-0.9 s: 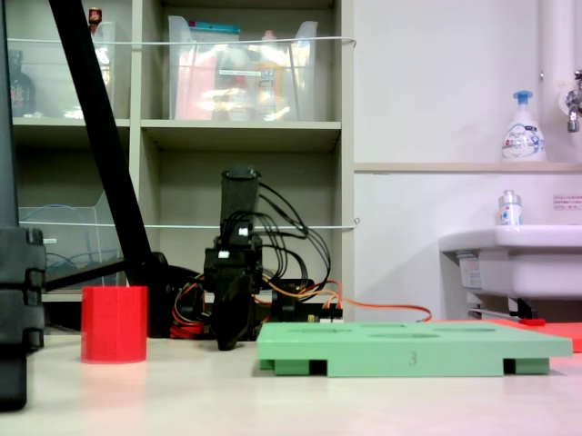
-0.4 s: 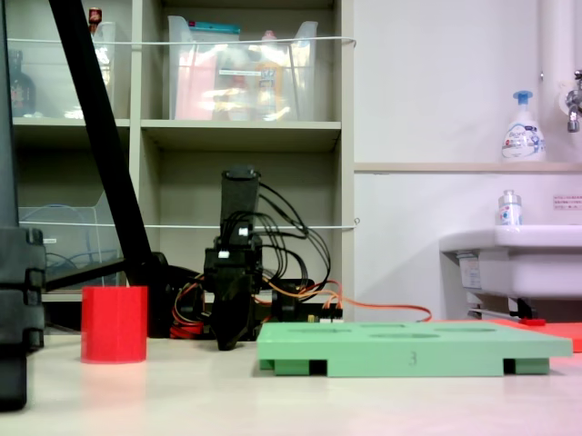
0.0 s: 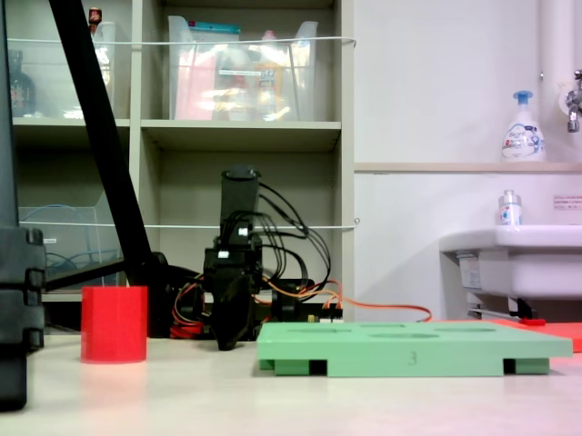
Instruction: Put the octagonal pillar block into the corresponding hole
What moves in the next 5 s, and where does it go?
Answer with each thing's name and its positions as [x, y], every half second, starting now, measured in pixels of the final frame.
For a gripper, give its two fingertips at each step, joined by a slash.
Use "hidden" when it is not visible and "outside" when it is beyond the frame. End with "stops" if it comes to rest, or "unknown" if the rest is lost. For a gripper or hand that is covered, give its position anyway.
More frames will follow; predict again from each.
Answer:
red octagonal pillar block: [115, 324] [115, 324] [115, 324] [115, 324] [115, 324] [115, 324] [128, 318] [187, 295] [245, 273] [298, 264] [342, 277]
black robot gripper: [224, 347]/[228, 348] [174, 320]/[224, 347] [139, 292]/[204, 318] [104, 264]/[185, 289] [77, 269]/[167, 296] [71, 289]/[160, 314] [92, 294]/[167, 308] [154, 271]/[227, 283] [216, 248]/[287, 258] [269, 241]/[340, 246] [307, 257]/[382, 253]

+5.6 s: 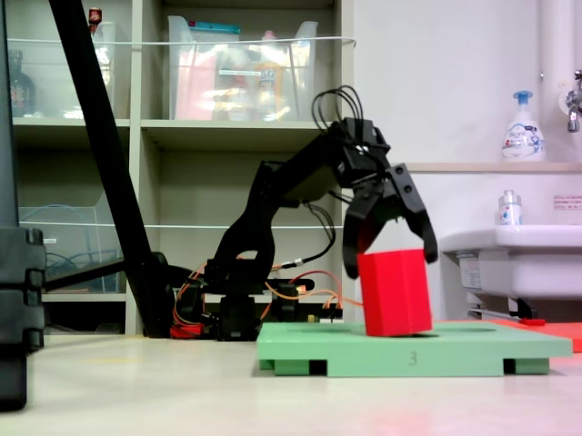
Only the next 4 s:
red octagonal pillar block: [395, 292] [406, 294] [398, 292] [398, 294] [403, 294] [406, 311] [403, 328] stops
black robot gripper: [353, 276]/[432, 262] [365, 282]/[444, 267] [356, 275]/[435, 266] [359, 273]/[436, 266] [363, 271]/[442, 266] [366, 290]/[446, 286] [349, 261]/[430, 271] [301, 136]/[366, 176] [252, 280]/[275, 292]

